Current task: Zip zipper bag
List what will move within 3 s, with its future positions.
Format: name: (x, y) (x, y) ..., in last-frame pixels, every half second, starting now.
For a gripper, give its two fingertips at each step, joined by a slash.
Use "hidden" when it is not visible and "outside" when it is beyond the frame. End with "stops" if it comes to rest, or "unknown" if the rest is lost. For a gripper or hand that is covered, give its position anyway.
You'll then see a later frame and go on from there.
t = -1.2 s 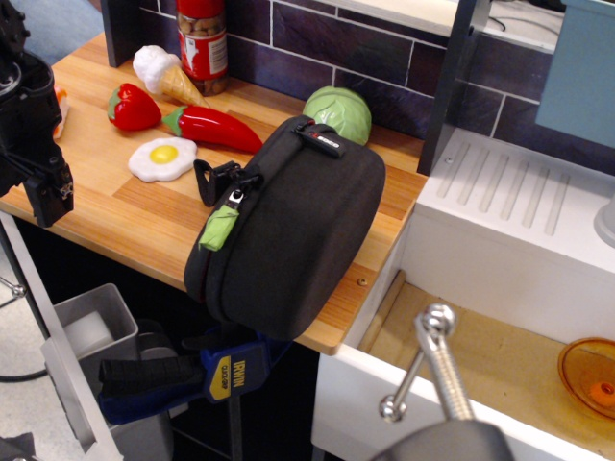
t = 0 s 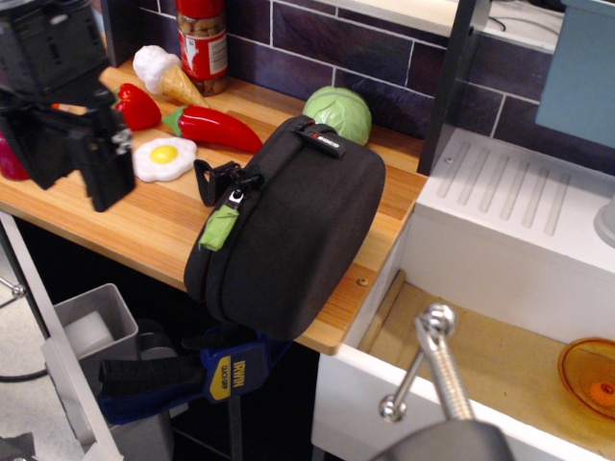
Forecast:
black zipper case: (286, 227) (286, 227) (286, 227) (286, 226) (283, 228) (276, 232) (274, 230)
black robot gripper: (45, 186)/(103, 209) (99, 208)/(162, 231) (153, 229)/(222, 252) (184, 250)/(229, 265) (172, 283)/(190, 291) (128, 333)/(146, 342) (127, 355)/(144, 365)

